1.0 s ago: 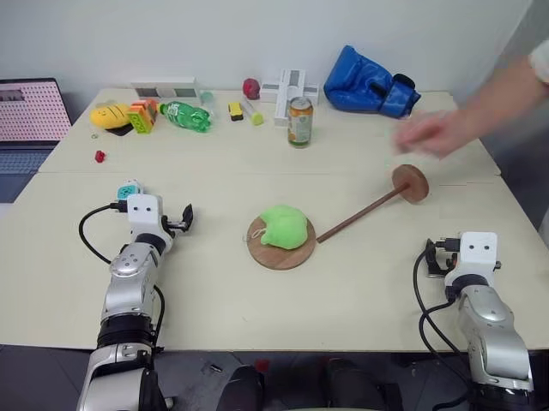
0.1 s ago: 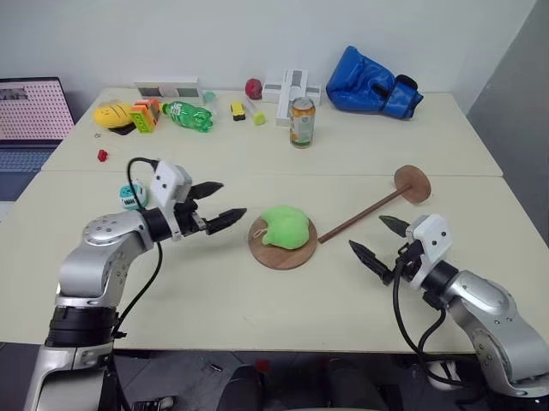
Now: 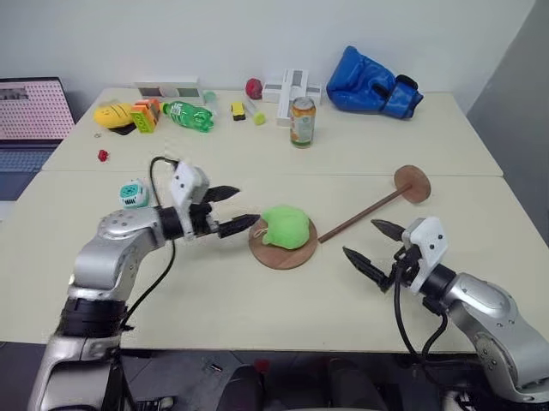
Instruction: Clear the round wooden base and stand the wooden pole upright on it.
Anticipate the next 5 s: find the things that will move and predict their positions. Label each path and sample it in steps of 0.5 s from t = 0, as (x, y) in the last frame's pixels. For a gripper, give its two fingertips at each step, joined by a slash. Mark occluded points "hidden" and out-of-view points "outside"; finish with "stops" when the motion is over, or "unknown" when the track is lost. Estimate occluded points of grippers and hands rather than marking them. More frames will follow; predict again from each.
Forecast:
green plush toy: (284, 227) (287, 228) (289, 229) (236, 185) (182, 159) (182, 171) (171, 172) (171, 172) (166, 174) (160, 176) (160, 176)
left gripper: (261, 216)/(240, 189) (298, 236)/(287, 205) (300, 235)/(289, 212) (240, 189)/(237, 173) (180, 162)/(181, 152) (185, 171)/(181, 164) (172, 146)/(136, 146) (184, 127)/(142, 125) (297, 202)/(280, 167) (310, 232)/(302, 192) (310, 238)/(302, 198)
right gripper: (342, 247)/(371, 221) (323, 256)/(351, 226) (329, 253)/(359, 224) (316, 244)/(346, 212) (301, 235)/(328, 200) (285, 213)/(316, 176) (293, 220)/(322, 187) (307, 219)/(335, 192) (375, 209)/(393, 209) (379, 200)/(371, 182) (372, 189)/(365, 177)

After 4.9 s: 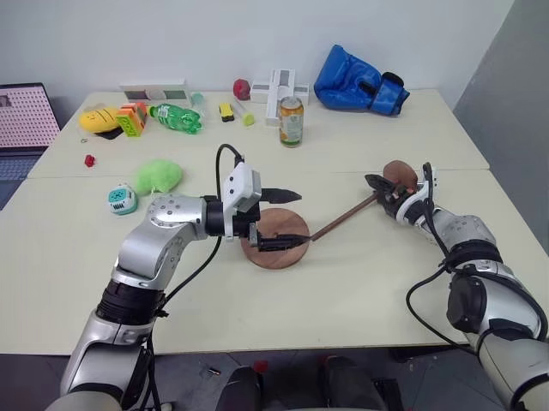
green plush toy: (160, 176) (159, 176) (160, 175) (172, 172) (169, 173) (168, 173) (168, 173) (171, 178) (174, 181) (173, 177) (171, 173)
wooden pole with disc top: (381, 193) (378, 172) (349, 105) (295, 141) (292, 148) (284, 152) (273, 157) (272, 165) (275, 170) (279, 165) (283, 160)
left gripper: (311, 238)/(302, 197) (303, 242)/(293, 202) (273, 257)/(254, 221) (256, 278)/(226, 252) (261, 274)/(230, 248) (261, 273)/(230, 247) (260, 272)/(228, 247) (259, 271)/(228, 247) (261, 268)/(229, 244) (262, 266)/(232, 241) (253, 259)/(226, 233)
right gripper: (372, 190)/(365, 176) (365, 170)/(363, 164) (329, 116)/(331, 108) (271, 149)/(277, 143) (270, 156)/(276, 150) (263, 161)/(269, 155) (254, 167)/(261, 161) (254, 175)/(260, 168) (257, 178)/(264, 172) (263, 205)/(280, 188) (275, 232)/(298, 205)

